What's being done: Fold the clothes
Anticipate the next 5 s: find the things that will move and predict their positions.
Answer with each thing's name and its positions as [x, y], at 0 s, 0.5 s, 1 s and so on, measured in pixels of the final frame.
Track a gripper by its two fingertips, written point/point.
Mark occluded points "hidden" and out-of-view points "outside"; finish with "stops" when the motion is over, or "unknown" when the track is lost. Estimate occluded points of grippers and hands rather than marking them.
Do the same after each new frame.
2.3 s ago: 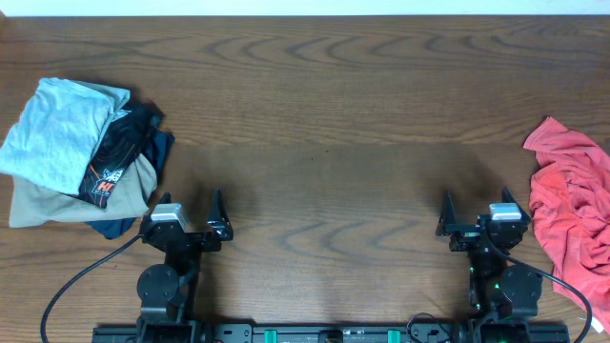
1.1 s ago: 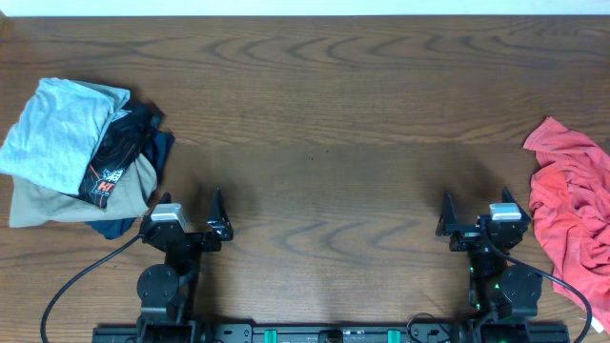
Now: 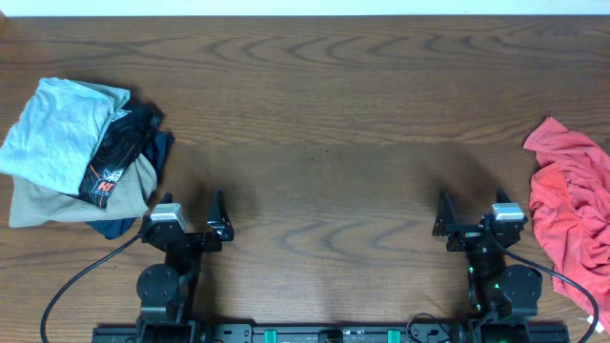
red T-shirt: [578, 212] [578, 212] [578, 212] [578, 212] [578, 212] [576, 208] [538, 192] [506, 183] [501, 183] stops
robot's left gripper: [172, 196]/[219, 194] [181, 209]/[228, 206] [181, 214]/[229, 207] [185, 217]/[232, 209] [186, 217]/[233, 209] [186, 217]/[233, 209] [186, 215]/[233, 207] [187, 212]/[233, 204] [187, 209]/[234, 202] [190, 213]/[235, 202] [192, 216]/[237, 204]
robot's right gripper: [444, 192]/[495, 190] [445, 201]/[496, 199] [444, 192]/[495, 195] [477, 176]/[524, 193] [525, 200]/[557, 221] [539, 221]/[540, 221] [459, 137]/[459, 137] [395, 118]/[438, 122] [421, 165]/[465, 171] [384, 168]/[416, 165] [384, 167]/[398, 165]

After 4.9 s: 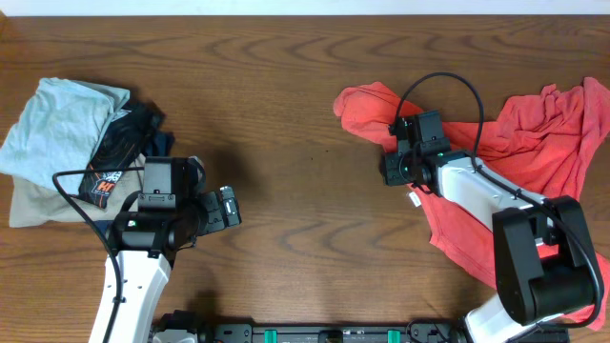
red T-shirt: [501, 183] [479, 182] [417, 177] [410, 178] [410, 178] [410, 178] [405, 176] [380, 168] [367, 164] stops
robot's left gripper: [192, 216]/[237, 204] [192, 216]/[237, 204] [192, 213]/[237, 201] [213, 216]/[254, 204] [253, 225]/[290, 217] [313, 241]/[351, 236] [341, 247]/[342, 247] [230, 192]/[241, 186] [229, 249]/[268, 228] [270, 254]/[310, 240] [298, 252]/[329, 243]
robot's right gripper: [379, 169]/[401, 165] [370, 170]/[370, 170] [290, 169]/[315, 158] [386, 166]/[434, 160] [436, 177]/[488, 182] [452, 180]/[503, 190] [452, 181]/[504, 191] [454, 182]/[506, 192] stops

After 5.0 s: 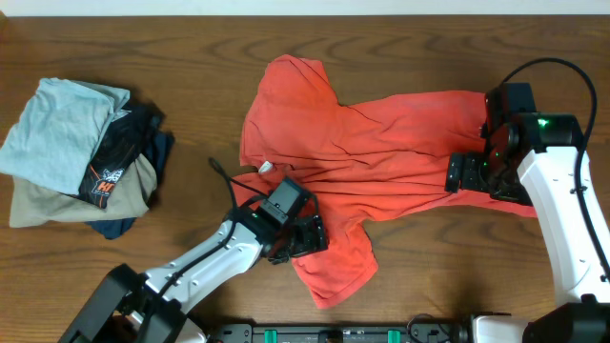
red T-shirt: [367, 164] [367, 164] [362, 170] [357, 176] [357, 176] [357, 176] [357, 176] [357, 177] [359, 166] [362, 151] [372, 173]
robot's left gripper: [298, 252]/[329, 243] [309, 253]/[310, 252] [237, 241]/[238, 240] [226, 246]/[227, 245] [226, 246]/[227, 245] [226, 246]/[227, 245] [226, 246]/[227, 245] [226, 246]/[227, 245] [230, 223]/[231, 222] [222, 156]/[223, 156] [159, 153]/[160, 152]
robot's right gripper: [454, 186]/[506, 196] [454, 187]/[506, 196] [469, 186]/[519, 201] [474, 215]/[516, 238] [486, 207]/[513, 231] [491, 225]/[513, 244] [495, 217]/[513, 233] [499, 228]/[499, 228] [515, 198]/[515, 198] [555, 158]/[555, 158] outside

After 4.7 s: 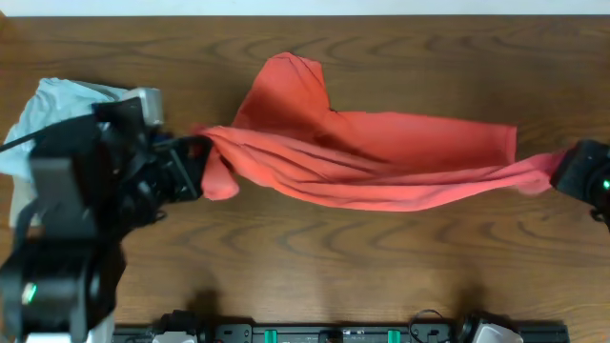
red T-shirt: [363, 150] [377, 189] [374, 190] [379, 97] [391, 21] [367, 115] [367, 143] [365, 155] [366, 146] [367, 140] [367, 140]
robot's left gripper: [206, 140]/[208, 140] [134, 155]/[136, 155] [177, 102]/[179, 102] outside outside [234, 162]/[236, 162] [232, 231]/[233, 230] [225, 255]/[226, 255] [236, 193]/[237, 192] [240, 167]/[241, 166] [234, 153]/[251, 146]
robot's right gripper: [571, 153]/[571, 153] outside [607, 107]/[607, 107] outside outside [569, 142]/[569, 142] [530, 222]/[530, 222] [531, 249]/[531, 249] [538, 217]/[538, 217] [542, 193]/[542, 194] [531, 162]/[549, 177]

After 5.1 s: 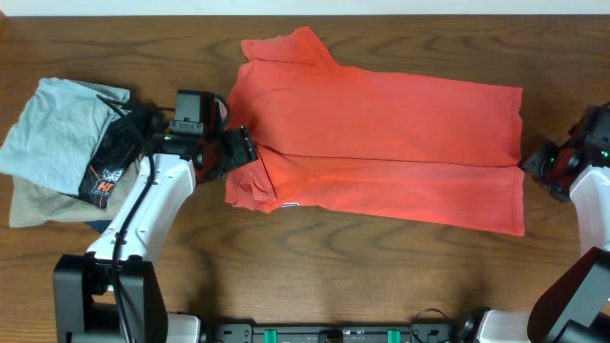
robot's left gripper: [229, 159]/[256, 147] [235, 193]/[265, 184] [248, 197]/[277, 194] [266, 181]/[268, 181] [248, 120]/[270, 110] [226, 201]/[246, 192] [228, 205]/[252, 198] [226, 203]/[253, 195] [231, 203]/[248, 198] [235, 199]/[246, 196] [240, 201]/[242, 200]
robot's right gripper: [528, 161]/[550, 179] [504, 199]/[524, 216] [494, 212]/[516, 230] [494, 212]/[516, 230] [494, 212]/[516, 230] [494, 211]/[516, 230] [493, 199]/[517, 219] [500, 211]/[509, 218] stops

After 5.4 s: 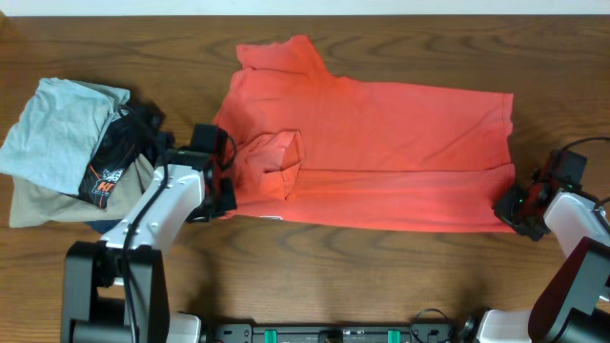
red T-shirt: [357, 149] [358, 151] [359, 153] [360, 154] [360, 154] [360, 157] [356, 165] [353, 171] stops
robot's left gripper: [212, 211]/[213, 211] [183, 199]/[185, 198] [187, 219]/[189, 219] [193, 201]/[218, 196] [204, 197]/[231, 191] [217, 215]/[219, 215] [214, 255]/[215, 255] [216, 260]/[220, 258] [199, 158]/[236, 150] [217, 113]/[253, 111] [232, 80]/[254, 80]
robot's right gripper: [502, 213]/[509, 218] [503, 214]/[509, 218] [502, 218]/[514, 227] [515, 210]/[536, 226] [498, 229]/[522, 249] [511, 240]/[516, 244] [531, 263]/[536, 267] [529, 251]/[535, 258] [517, 205]/[536, 224] [493, 202]/[516, 219] [481, 199]/[505, 214]

